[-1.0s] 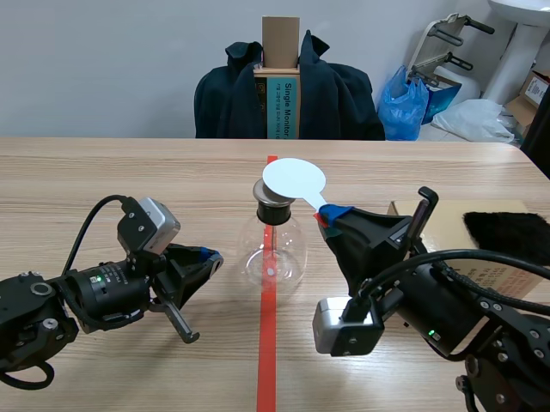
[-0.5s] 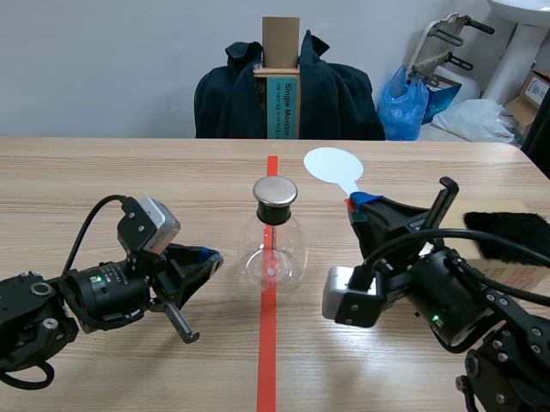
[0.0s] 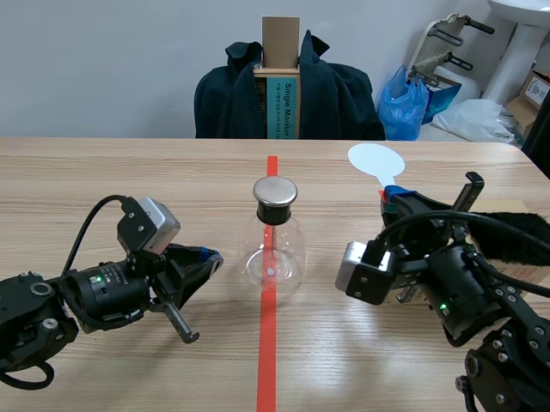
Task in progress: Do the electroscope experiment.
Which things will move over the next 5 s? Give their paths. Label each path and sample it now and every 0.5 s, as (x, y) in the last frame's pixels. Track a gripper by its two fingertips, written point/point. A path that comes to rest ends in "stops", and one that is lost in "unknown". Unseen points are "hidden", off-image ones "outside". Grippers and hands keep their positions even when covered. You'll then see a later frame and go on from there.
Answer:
white round paddle with red tape: (378, 165) (322, 170) (283, 186) (288, 184) (343, 167) (352, 163) (311, 174) (289, 183) (297, 179) (333, 190) (382, 212)
robot's right gripper: (387, 191)/(388, 190) (340, 202)/(340, 201) (312, 221)/(312, 219) (313, 220)/(313, 219) (362, 193)/(362, 192) (386, 187)/(387, 186) (328, 209)/(329, 208) (316, 218)/(316, 217) (316, 218)/(316, 217) (373, 190)/(373, 189) (414, 208)/(414, 206)

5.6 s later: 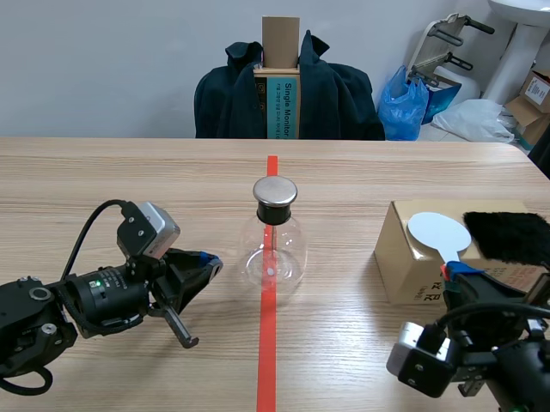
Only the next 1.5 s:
robot's left gripper: (216, 262)/(216, 262) (176, 257)/(176, 257) (109, 277)/(109, 277) (75, 237)/(132, 328)
robot's right gripper: (451, 268)/(452, 267) (445, 270)/(446, 269) (438, 304)/(482, 242) (501, 277)/outside

